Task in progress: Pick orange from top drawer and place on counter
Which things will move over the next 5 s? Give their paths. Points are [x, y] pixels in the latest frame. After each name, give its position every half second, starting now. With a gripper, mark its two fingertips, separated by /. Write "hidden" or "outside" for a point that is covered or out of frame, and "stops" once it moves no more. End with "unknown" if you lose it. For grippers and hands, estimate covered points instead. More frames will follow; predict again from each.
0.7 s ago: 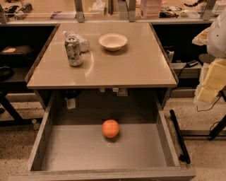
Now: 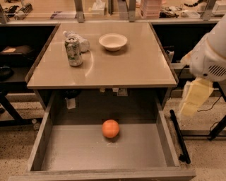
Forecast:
robot gripper: [182, 118]/[181, 62] [162, 130]/[164, 79] [142, 143]/[147, 96] [129, 151]/[136, 107] [122, 151]/[131, 108] [112, 146]/[123, 108] [108, 146]/[118, 109] [108, 145]/[115, 111] [106, 141]/[112, 115] [105, 138]/[109, 118] [105, 138]/[109, 118]

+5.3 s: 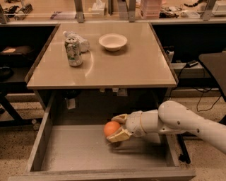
orange: [113, 130] [121, 119] [129, 106] [135, 99] [135, 96] [136, 85] [138, 68] [137, 61] [133, 60] [124, 57] [122, 57]
robot gripper: [107, 139]/[112, 119] [116, 129]/[121, 108] [123, 116]/[129, 94] [129, 109]/[134, 87] [128, 105]/[135, 84] [128, 94]/[136, 73] [131, 78]/[138, 55] [129, 69]/[137, 49] [126, 66]/[135, 49] [117, 64]/[126, 48] [114, 63]/[123, 47]

